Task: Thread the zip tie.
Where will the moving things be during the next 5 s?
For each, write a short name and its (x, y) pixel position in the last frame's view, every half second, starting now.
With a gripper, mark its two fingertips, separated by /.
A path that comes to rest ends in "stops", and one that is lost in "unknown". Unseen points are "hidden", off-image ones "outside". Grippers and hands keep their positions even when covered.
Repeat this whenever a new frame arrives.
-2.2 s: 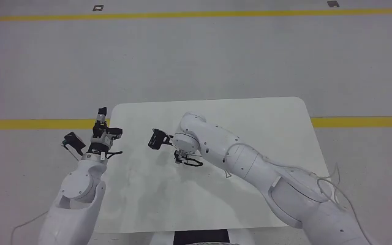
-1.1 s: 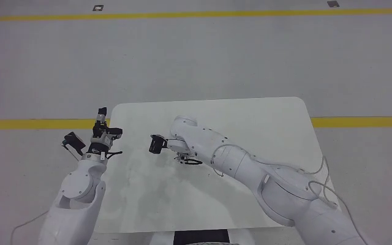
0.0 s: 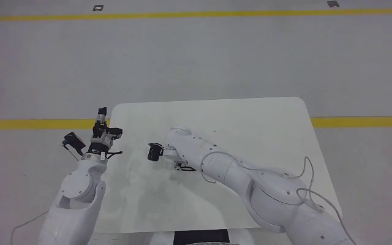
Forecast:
black zip tie: hidden hidden hidden hidden hidden hidden hidden hidden (176, 140) (173, 133) (171, 129)
robot's right gripper: (181, 163)/(182, 155) (180, 162)/(181, 155) (179, 164)/(181, 156) (179, 163)/(181, 157) (181, 162)/(182, 159) (180, 158)/(180, 158) (178, 157)/(178, 157) (176, 153)/(176, 153) (174, 139)/(174, 139) (174, 134)/(174, 133) (169, 128)/(170, 127)

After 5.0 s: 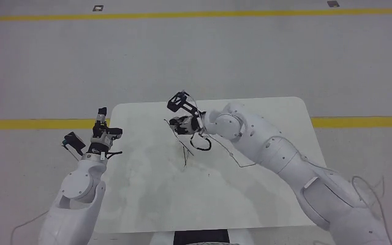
black zip tie: (171, 129) (159, 112) (156, 107) (160, 102) (160, 97) (162, 96) (165, 96) (166, 97) (162, 97) (157, 99) (153, 102)
robot's left gripper: (117, 130)/(102, 108) (117, 130)/(102, 108) (117, 129)/(102, 108) (117, 130)/(102, 108) (117, 129)/(102, 108) (117, 130)/(102, 108) (112, 125)/(101, 106) (93, 110)/(126, 119) (103, 107)/(145, 126) (106, 106)/(146, 124) (112, 100)/(148, 120)
robot's right gripper: (169, 128)/(170, 127) (158, 111)/(158, 111) (155, 106)/(155, 106) (159, 100)/(159, 100) (159, 96)/(159, 96) (162, 94)/(162, 94) (164, 95)/(164, 96) (166, 96)/(166, 97) (163, 96)/(163, 97) (159, 97)/(159, 97) (153, 101)/(153, 101)

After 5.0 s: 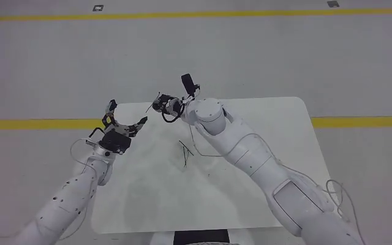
black zip tie: (153, 102) (151, 104) (148, 105) (146, 104) (148, 102) (146, 104) (146, 104) (145, 104) (139, 103) (131, 104) (131, 113)
robot's left gripper: (112, 100)/(148, 120) (117, 98)/(151, 119) (121, 96)/(151, 120) (135, 99)/(149, 113) (136, 100)/(148, 112) (138, 102)/(147, 111) (143, 106)/(144, 107) (143, 107)/(143, 107) (129, 107)/(129, 107) (127, 108)/(127, 108) (129, 115)/(130, 115)
robot's right gripper: (153, 101)/(153, 101) (152, 104)/(152, 104) (148, 103)/(148, 103) (146, 102)/(146, 103) (148, 100)/(148, 100) (147, 102)/(147, 102) (147, 102)/(147, 102) (148, 96)/(153, 103) (158, 85)/(177, 106) (160, 85)/(178, 107) (164, 97)/(179, 116)

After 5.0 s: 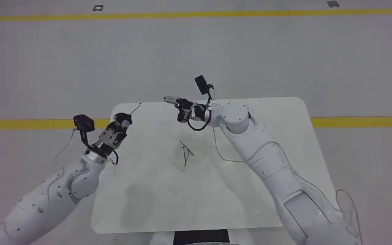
black zip tie: (131, 113) (135, 115) (134, 123) (133, 126) (123, 125) stops
robot's left gripper: (129, 115)/(130, 115) (134, 116)/(134, 116) (131, 124)/(131, 124) (129, 127)/(129, 127) (117, 127)/(116, 127) stops
robot's right gripper: (164, 97)/(179, 116) (164, 97)/(179, 116) (164, 97)/(179, 116) (164, 97)/(179, 116) (164, 98)/(178, 117) (155, 102)/(162, 130) (150, 101)/(151, 133) (142, 100)/(145, 132) (137, 101)/(140, 134) (130, 113)/(133, 129) (131, 115)/(133, 124)

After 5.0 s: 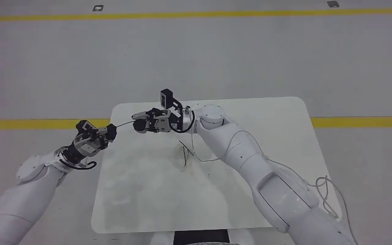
black zip tie: (121, 125) (121, 125) (121, 126) (120, 127) (119, 128) (119, 131) (119, 134) (118, 136) stops
robot's left gripper: (116, 127)/(116, 127) (116, 127)/(116, 127) (116, 127)/(116, 127) (117, 127)/(117, 126) (126, 138)/(99, 115) (128, 142)/(98, 115) (130, 146)/(101, 119) (130, 140)/(111, 122) (125, 132)/(125, 132) (126, 132)/(125, 131) (128, 134)/(126, 131)
robot's right gripper: (131, 115)/(133, 124) (132, 115)/(133, 125) (131, 122)/(131, 123) (132, 122)/(132, 123) (128, 125)/(128, 125) (129, 126)/(129, 127) (127, 130)/(127, 131) (127, 133)/(128, 133) (127, 135)/(127, 136) stops

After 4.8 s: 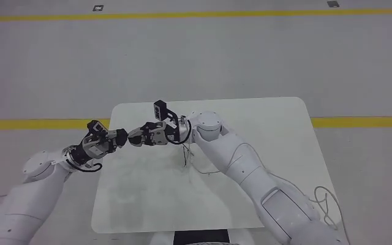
robot's right gripper: (127, 136)/(127, 136) (126, 137)/(126, 137) (138, 119)/(141, 135) (154, 107)/(159, 136) (154, 107)/(159, 136) (153, 111)/(167, 134) (155, 130)/(181, 138) (157, 136)/(187, 136) (159, 147)/(190, 145) (161, 155)/(192, 148) (164, 156)/(194, 146)

